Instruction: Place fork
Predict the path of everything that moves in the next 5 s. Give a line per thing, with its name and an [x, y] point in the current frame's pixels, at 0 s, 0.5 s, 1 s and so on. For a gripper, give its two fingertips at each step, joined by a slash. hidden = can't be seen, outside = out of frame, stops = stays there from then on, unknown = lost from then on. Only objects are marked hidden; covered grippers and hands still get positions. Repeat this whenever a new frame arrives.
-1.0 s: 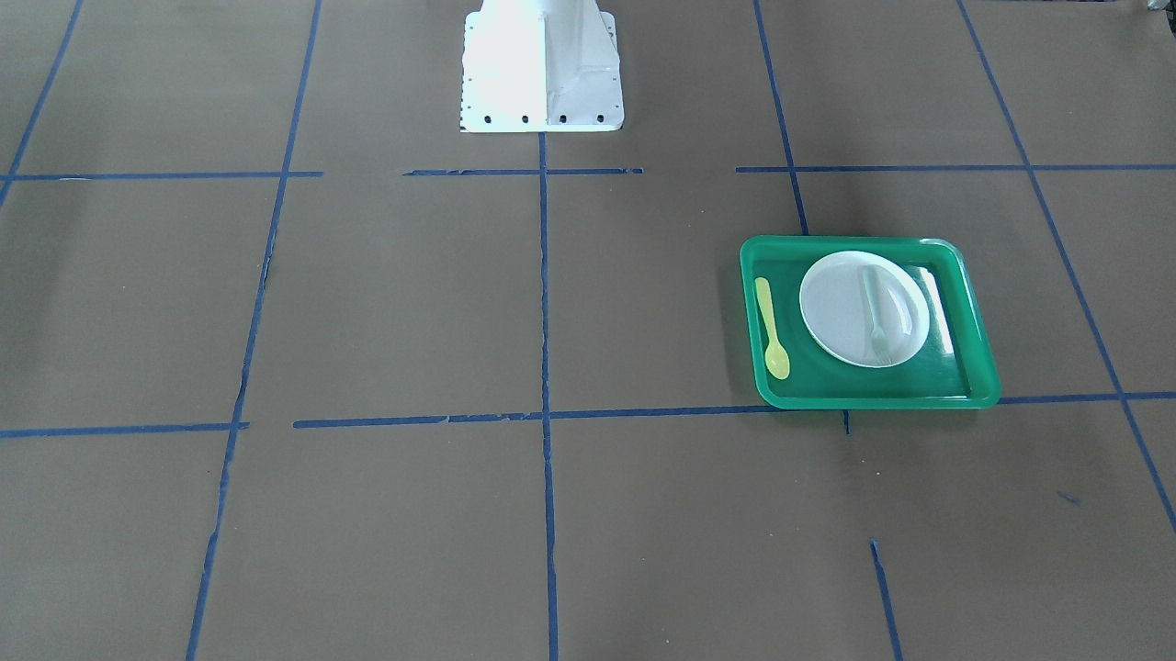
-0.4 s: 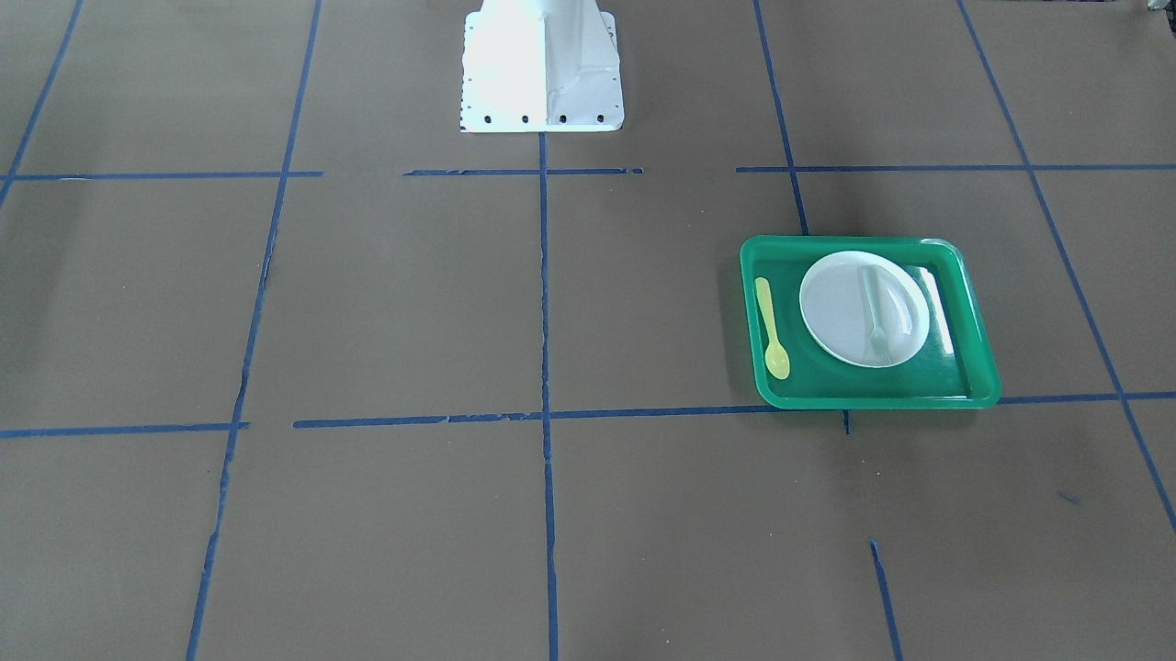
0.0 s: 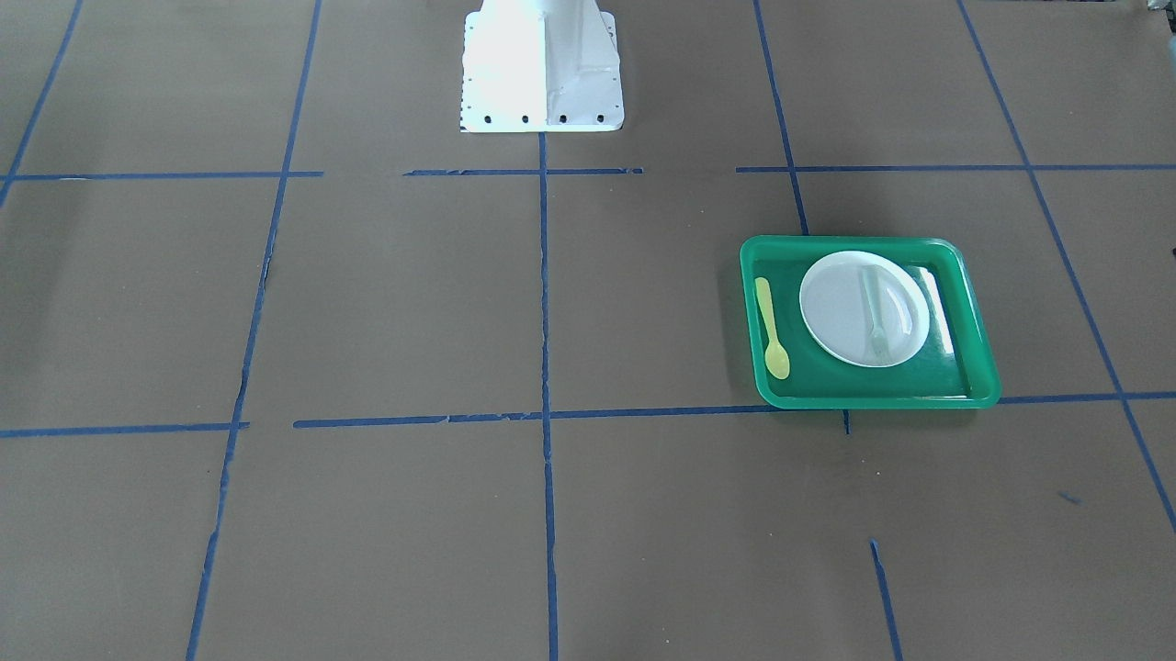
pale translucent plastic fork: [875, 312] [875, 312] [875, 312] [875, 312] [875, 312] [875, 312] [875, 312] [896, 310] [919, 307] [935, 310] [949, 314]
robot's left gripper: outside [1086, 292]/[1017, 291] [960, 312]/[899, 312] [906, 323]/[847, 319] [895, 326]/[846, 322] [891, 325]/[851, 321] [875, 324]/[866, 324] [873, 317]/[864, 316] [901, 310]/[892, 309] [968, 321]/[958, 321] [968, 325]/[958, 325]

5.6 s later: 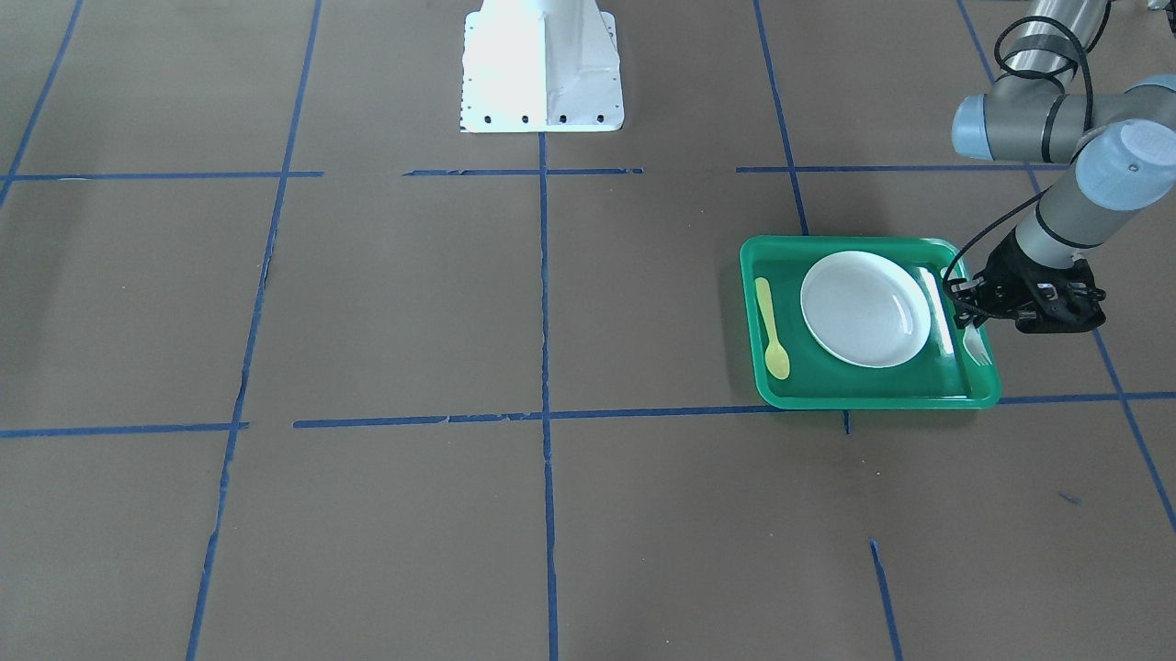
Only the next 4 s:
pale translucent plastic fork: [967, 319] [964, 322] [959, 325] [952, 329] stops
robot's left gripper: [964, 326]/[955, 326] [961, 329]/[952, 329] [959, 329]/[950, 329] [969, 320]/[925, 318] [996, 315]/[934, 307] [1148, 326]/[1067, 306] outside outside outside

